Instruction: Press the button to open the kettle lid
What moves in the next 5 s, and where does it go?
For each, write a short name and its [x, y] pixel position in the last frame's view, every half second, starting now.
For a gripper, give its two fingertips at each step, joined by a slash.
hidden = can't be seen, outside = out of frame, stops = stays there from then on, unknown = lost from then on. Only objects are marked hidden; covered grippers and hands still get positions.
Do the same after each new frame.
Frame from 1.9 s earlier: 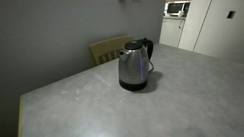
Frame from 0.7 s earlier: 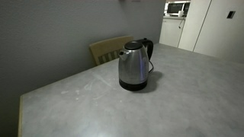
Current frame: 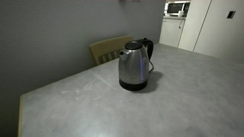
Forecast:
gripper: outside outside outside outside outside [148, 8]/[146, 7] [146, 17]/[146, 17] [151, 27]/[151, 27] [150, 33]/[150, 33] [148, 35]/[148, 35] [148, 34]/[148, 34]

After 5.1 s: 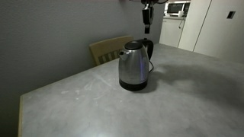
gripper: [147, 34]/[147, 34] [142, 22]/[142, 22] [147, 34]/[147, 34] [146, 39]/[146, 39] [145, 39]/[145, 39] stops

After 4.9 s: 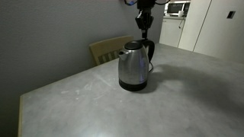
black kettle lid: [133, 46] [133, 46] [133, 46] [133, 46] [133, 46] [135, 40] [137, 36] stops
gripper: [145, 38]/[144, 38] [144, 38]/[144, 38] [144, 37]/[144, 37] [146, 36]/[146, 36] [147, 39]/[147, 39] [148, 40]/[148, 40] [148, 40]/[148, 40] [145, 39]/[145, 39] [142, 33]/[142, 33] [143, 28]/[142, 29] [144, 26]/[139, 28]

